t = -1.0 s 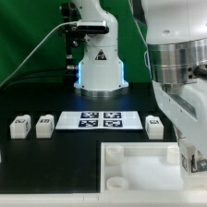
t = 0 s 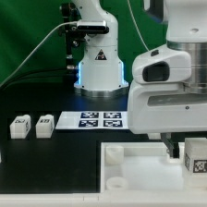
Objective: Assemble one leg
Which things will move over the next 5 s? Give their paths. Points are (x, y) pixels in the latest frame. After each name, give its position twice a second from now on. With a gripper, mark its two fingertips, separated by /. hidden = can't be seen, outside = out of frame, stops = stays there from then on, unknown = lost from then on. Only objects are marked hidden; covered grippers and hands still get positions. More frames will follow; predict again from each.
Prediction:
white table leg with tags: (198, 162) (198, 162) (197, 162) (197, 163) (197, 163) (196, 163) (196, 163) (196, 164) (196, 164) (197, 164) (193, 164)
white square tabletop: (150, 170) (150, 170) (150, 170) (150, 170) (150, 170) (150, 170) (150, 170) (151, 170) (151, 169) (150, 164) (147, 166)
gripper: (180, 157)/outside (190, 156)/outside (191, 153)/(205, 162) (201, 154)/(205, 165) (189, 154)/outside (179, 157)/outside (170, 161)/outside (183, 158)/(205, 159) (187, 155)/(200, 164) (191, 152)/(193, 162) (191, 150)/(188, 163)

